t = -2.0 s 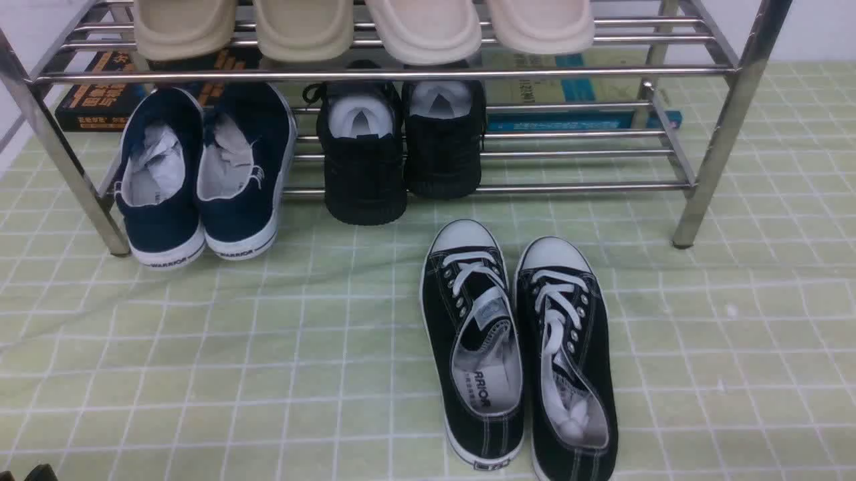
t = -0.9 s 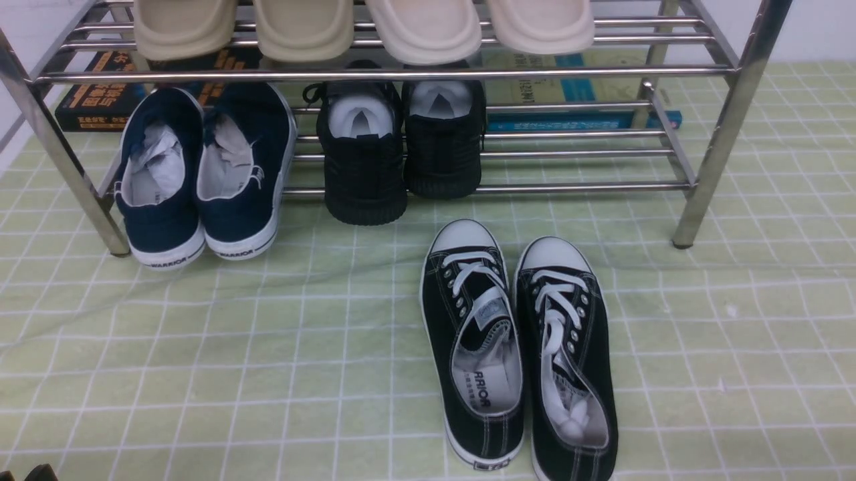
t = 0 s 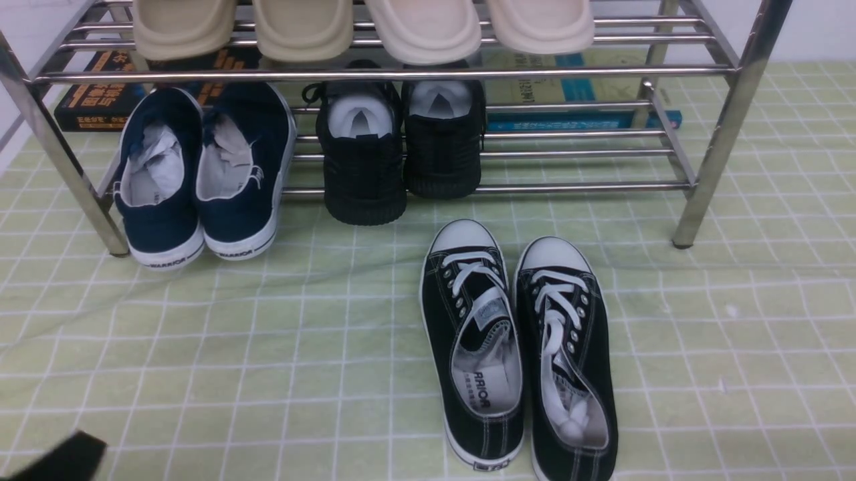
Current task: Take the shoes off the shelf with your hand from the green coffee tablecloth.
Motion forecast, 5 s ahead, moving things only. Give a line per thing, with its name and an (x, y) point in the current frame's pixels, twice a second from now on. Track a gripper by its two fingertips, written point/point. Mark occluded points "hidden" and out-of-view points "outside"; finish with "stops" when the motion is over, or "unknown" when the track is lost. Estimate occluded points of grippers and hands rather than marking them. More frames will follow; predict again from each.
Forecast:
navy slip-on shoe: (160, 178) (160, 178) (160, 178) (161, 178) (154, 188) (104, 244) (68, 351) (179, 400) (207, 379) (265, 364) (312, 354)
robot's left gripper: (83, 463)/(88, 449) (21, 381)/(25, 379) (46, 214)/(107, 194) (87, 192)/(140, 181) (124, 202)/(151, 198) (31, 235)/(36, 234) outside (113, 419)/(118, 417) (160, 393)/(164, 390) (200, 375)/(204, 373) (279, 368)/(282, 366)

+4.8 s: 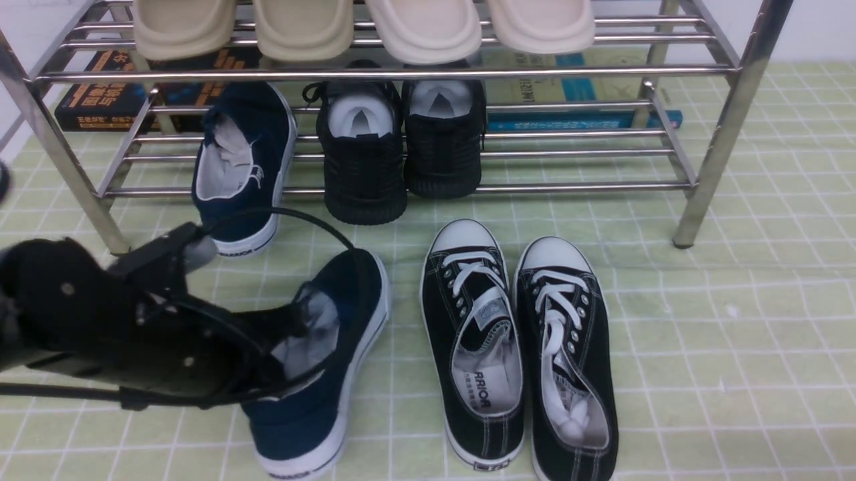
navy slip-on shoe: (317, 365) (304, 338) (258, 339) (258, 359) stops
navy slip-on shoe: (245, 170) (245, 170) (245, 170) (245, 170) (245, 170) (245, 170) (246, 171) (192, 216) (266, 292) (339, 341) (356, 342)
robot's left gripper: (273, 376)/(276, 374) (261, 354)/(265, 352) (215, 356)/(219, 354) (189, 374)/(228, 356) (159, 197)/(216, 177) (167, 196)/(216, 180) (206, 191)/(227, 186) (145, 214)/(148, 214) (249, 350)/(252, 350) (304, 352)/(307, 351) (324, 349)/(327, 348)

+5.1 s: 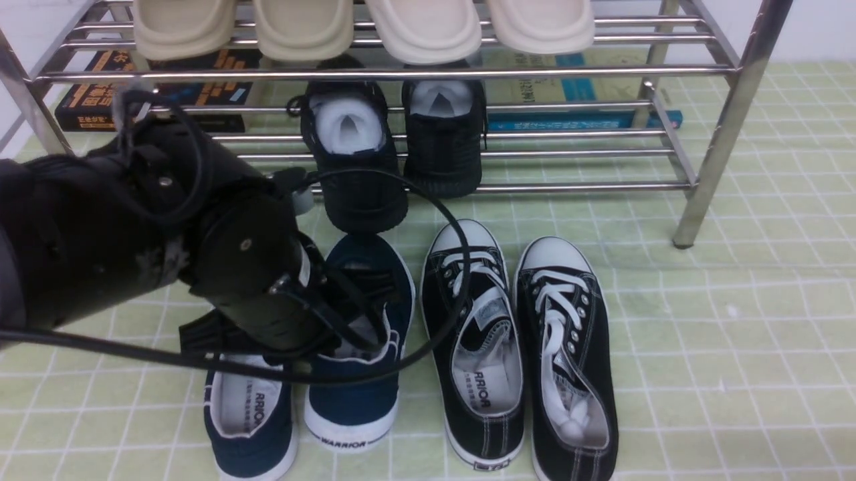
navy slip-on shoe: (360, 342) (361, 356) (362, 367) stops
robot's left gripper: (322, 345)/(326, 344) (323, 355)/(328, 354) (300, 354)/(345, 347) (148, 322)/(149, 322) (162, 392)/(163, 392) (178, 467)/(180, 468) (98, 470)/(104, 472) outside outside stops

